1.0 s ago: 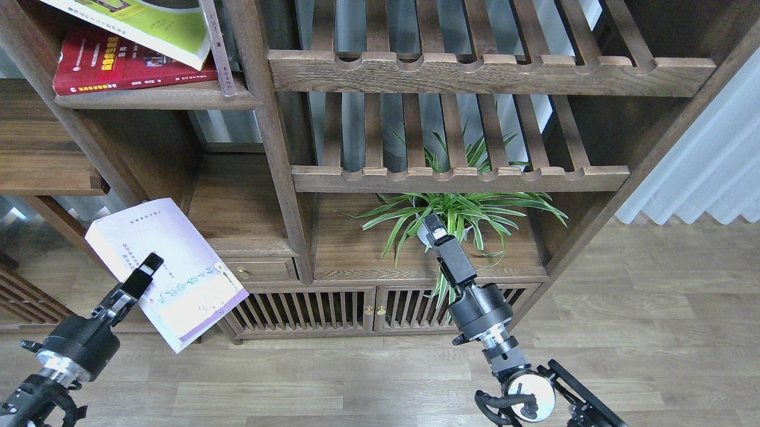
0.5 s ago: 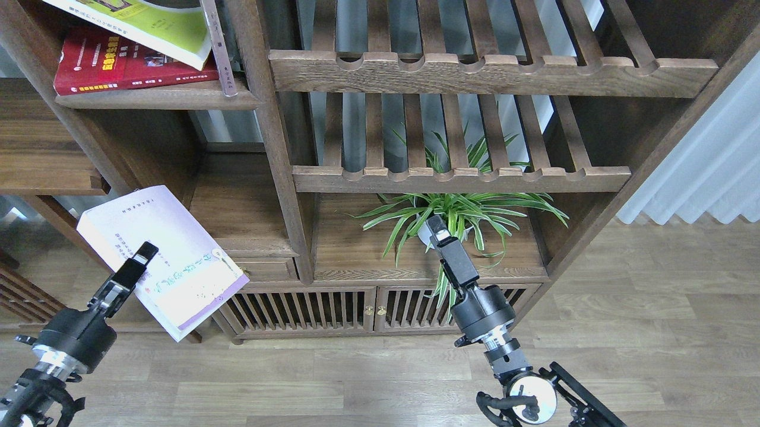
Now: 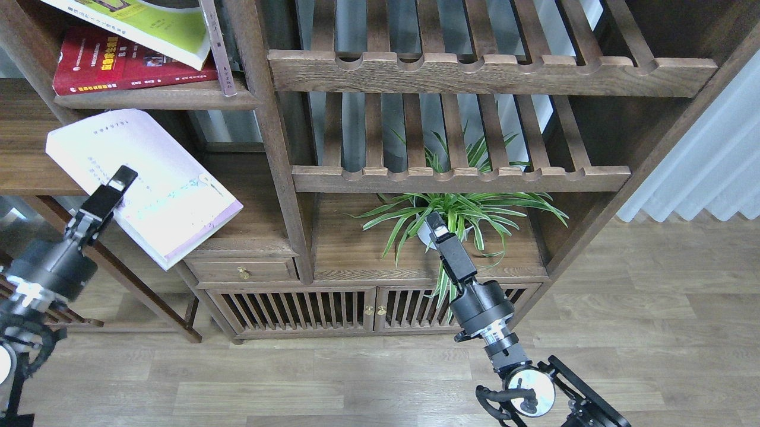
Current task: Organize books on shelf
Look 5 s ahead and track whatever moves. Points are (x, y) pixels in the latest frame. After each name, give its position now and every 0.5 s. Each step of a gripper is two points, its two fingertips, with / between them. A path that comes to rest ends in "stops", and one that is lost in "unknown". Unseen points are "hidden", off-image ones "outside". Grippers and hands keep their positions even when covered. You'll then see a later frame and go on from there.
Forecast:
white and lavender book: (144, 186) (157, 61) (173, 37) (140, 4) (140, 1) (154, 2) (176, 9) (189, 14) (188, 22) (180, 37) (173, 38)
red book: (132, 59) hidden hidden (160, 26) (160, 24) (161, 23) (161, 22) (161, 21) (153, 22) (144, 21) (140, 20)
yellow-green book: (139, 17) (151, 14) hidden hidden (164, 5) (164, 5) hidden (171, 7) hidden hidden hidden
robot's left gripper: (135, 160)/(138, 161) (131, 11)/(133, 13) outside outside outside outside outside outside outside outside/(196, 7) (131, 6)/(169, 45)

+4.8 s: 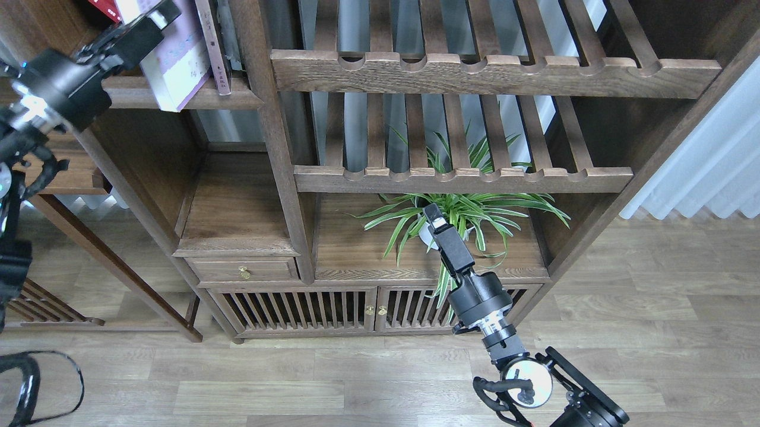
white and lavender book: (172, 44) (173, 30) (173, 12) (183, 5) (190, 11) (180, 18) stops
yellow-green book: hidden hidden (157, 6) (161, 7) (166, 10) (159, 18) (153, 23) stops
robot's left gripper: outside/(177, 34) (154, 27)/(160, 33) outside outside outside outside outside outside outside outside outside/(137, 11)
robot's right gripper: (458, 197)/(408, 222) (458, 197)/(409, 223) (458, 197)/(408, 222) (458, 197)/(408, 222) (458, 196)/(407, 221) (458, 197)/(408, 222) (458, 198)/(407, 223) (457, 198)/(407, 223) (457, 197)/(407, 222) (459, 187)/(408, 212) (459, 181)/(407, 206)

